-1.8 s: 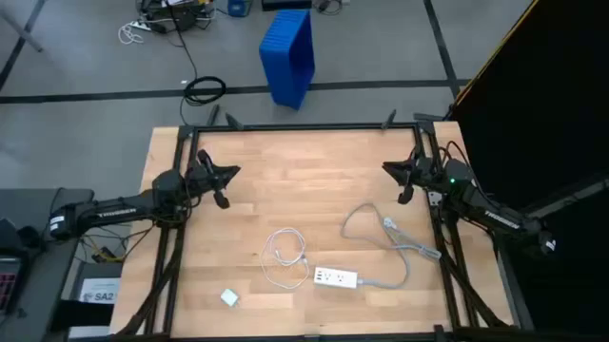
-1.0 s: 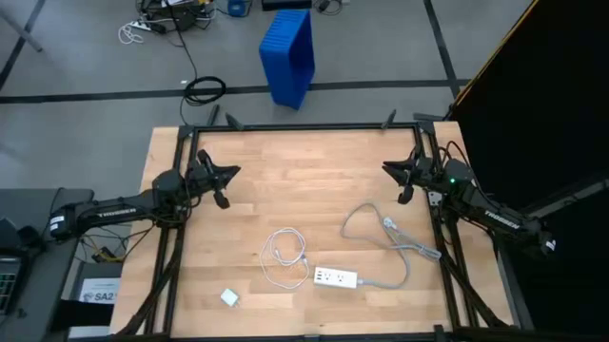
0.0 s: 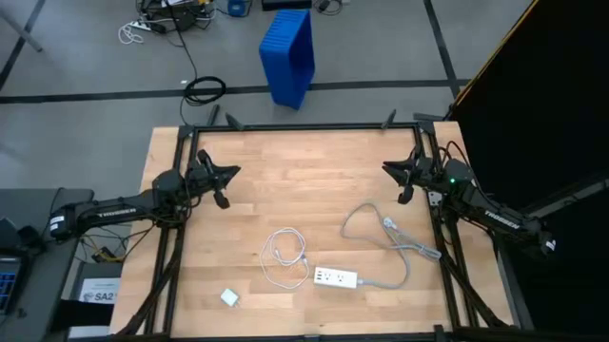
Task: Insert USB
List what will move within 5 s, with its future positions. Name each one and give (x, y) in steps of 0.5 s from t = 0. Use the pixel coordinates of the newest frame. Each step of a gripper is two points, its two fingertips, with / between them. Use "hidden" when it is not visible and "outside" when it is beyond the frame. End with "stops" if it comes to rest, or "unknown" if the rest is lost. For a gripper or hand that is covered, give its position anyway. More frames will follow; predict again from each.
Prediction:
robot's right gripper: (383, 166)/(383, 164) (383, 166)/(383, 165) (383, 166)/(383, 164) (383, 166)/(383, 164) (383, 166)/(383, 164) (383, 166)/(383, 164) (383, 166)/(383, 164) (389, 165)/(389, 163) (358, 188)/(358, 186) (355, 218)/(355, 215) (345, 269)/(341, 252)

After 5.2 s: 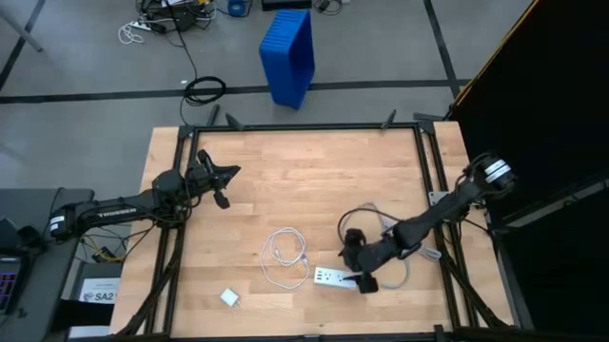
white power strip with grey cord: (336, 277) (335, 277) (332, 253) (328, 212) (328, 204) stops
robot's left gripper: (241, 168)/(241, 168) (241, 168)/(241, 168) (240, 167)/(240, 167) (240, 167)/(240, 167) (240, 167)/(240, 167) (240, 167)/(240, 167) (240, 167)/(240, 167) (239, 166)/(239, 166) (240, 167)/(240, 167) (244, 182)/(244, 188) (248, 210)/(248, 216)
robot's right gripper: (343, 279)/(339, 258) (343, 290)/(338, 271) (340, 258)/(339, 246) (333, 216)/(333, 206) (333, 214)/(333, 199) (325, 216)/(323, 198) (317, 239)/(312, 225) (309, 242)/(306, 232) (297, 249)/(294, 240) (300, 240)/(296, 232) (307, 240)/(304, 233)

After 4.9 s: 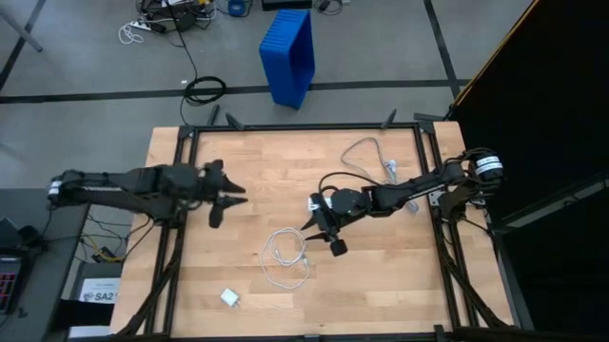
white USB charger: (229, 297) hidden hidden hidden hidden hidden (263, 228) (284, 207) (294, 197) (295, 197) (309, 199)
robot's left gripper: (247, 194)/(247, 201) (252, 252)/(251, 259) (243, 283)/(241, 293) (226, 289)/(221, 309) (231, 287)/(224, 302) (243, 275)/(241, 284) (260, 216)/(261, 224) (285, 194)/(287, 201) (291, 192)/(292, 199) (291, 192)/(293, 200) (278, 185)/(283, 197)
robot's right gripper: (305, 239)/(302, 232) (305, 238)/(302, 231) (304, 245)/(301, 238) (305, 251)/(302, 244) (304, 251)/(301, 244) (305, 250)/(302, 243) (300, 225)/(300, 218) (291, 211)/(292, 199) (291, 200)/(294, 190) (293, 199)/(294, 195) (306, 202)/(306, 198)

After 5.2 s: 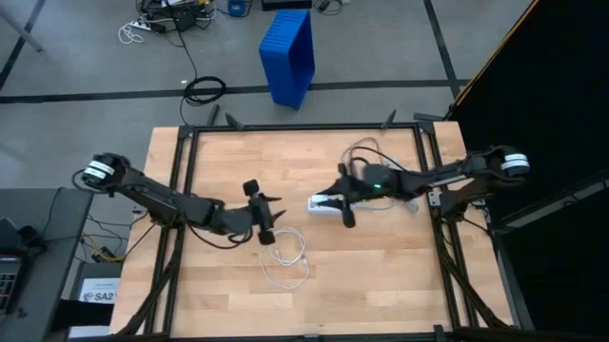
white USB charger: (321, 199) (337, 221) (338, 225) (338, 226) (339, 228) (339, 228) hidden hidden hidden hidden (339, 228)
robot's left gripper: (283, 199)/(286, 209) (288, 199)/(291, 208) (290, 203)/(291, 212) (289, 203)/(291, 212) (289, 204)/(290, 213) (289, 204)/(290, 213) (289, 204)/(290, 213) (289, 204)/(290, 213) (288, 204)/(290, 213) (290, 224)/(289, 233) (298, 242)/(295, 251)
robot's right gripper: (317, 203)/(317, 198) (335, 226)/(334, 222) (335, 227)/(335, 223) (336, 232)/(336, 225) (335, 232)/(334, 225) (325, 242)/(322, 233) (324, 252)/(319, 245) (314, 258)/(309, 252) (310, 260)/(304, 256) (311, 249)/(307, 244) (321, 240)/(320, 238)

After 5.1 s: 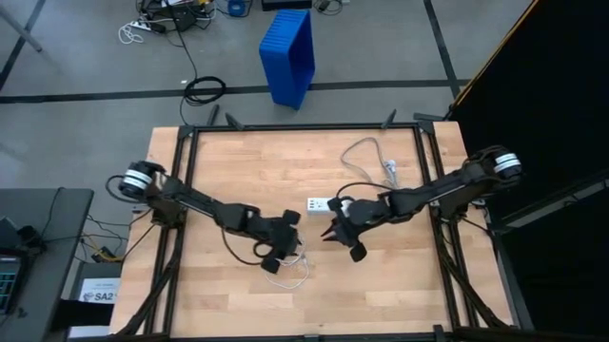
coiled white USB cable: (285, 257) (285, 257) (285, 257) (287, 256) (286, 237) (269, 197) (273, 198) (288, 208) (290, 203) (286, 199) (286, 200)
robot's left gripper: (302, 246)/(298, 255) (306, 256)/(302, 263) (309, 256)/(305, 262) (307, 262)/(306, 263) (303, 228)/(303, 228) (246, 158)/(246, 158) (278, 194)/(278, 194) (286, 209)/(286, 209) (284, 211)/(284, 211) (266, 189)/(266, 189) (282, 195)/(282, 195)
robot's right gripper: (323, 239)/(322, 237) (325, 237)/(325, 235) (325, 236)/(324, 234) (325, 234)/(324, 232) (324, 234)/(323, 232) (320, 233)/(319, 231) (305, 226)/(305, 224) (299, 194)/(299, 192) (291, 183)/(291, 181) (289, 175)/(289, 173) (298, 198)/(298, 195)

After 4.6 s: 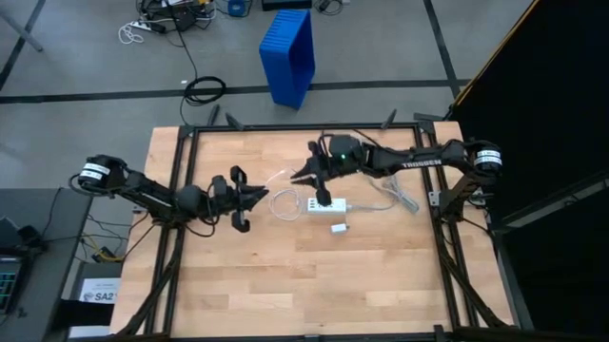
robot's left gripper: (269, 189)/(269, 189) (283, 194)/(283, 194) (294, 199)/(294, 199) (303, 201)/(303, 201) (303, 200)/(304, 200) (304, 201)/(304, 201) (304, 202)/(305, 206) (301, 203)/(302, 208) (301, 205)/(301, 210) (302, 202)/(303, 212) (308, 204)/(309, 213)
robot's right gripper: (292, 182)/(291, 180) (299, 201)/(299, 198) (297, 197)/(297, 193) (298, 208)/(297, 200) (299, 209)/(297, 201) (298, 204)/(297, 203) (300, 208)/(300, 208) (304, 217)/(304, 217) stops

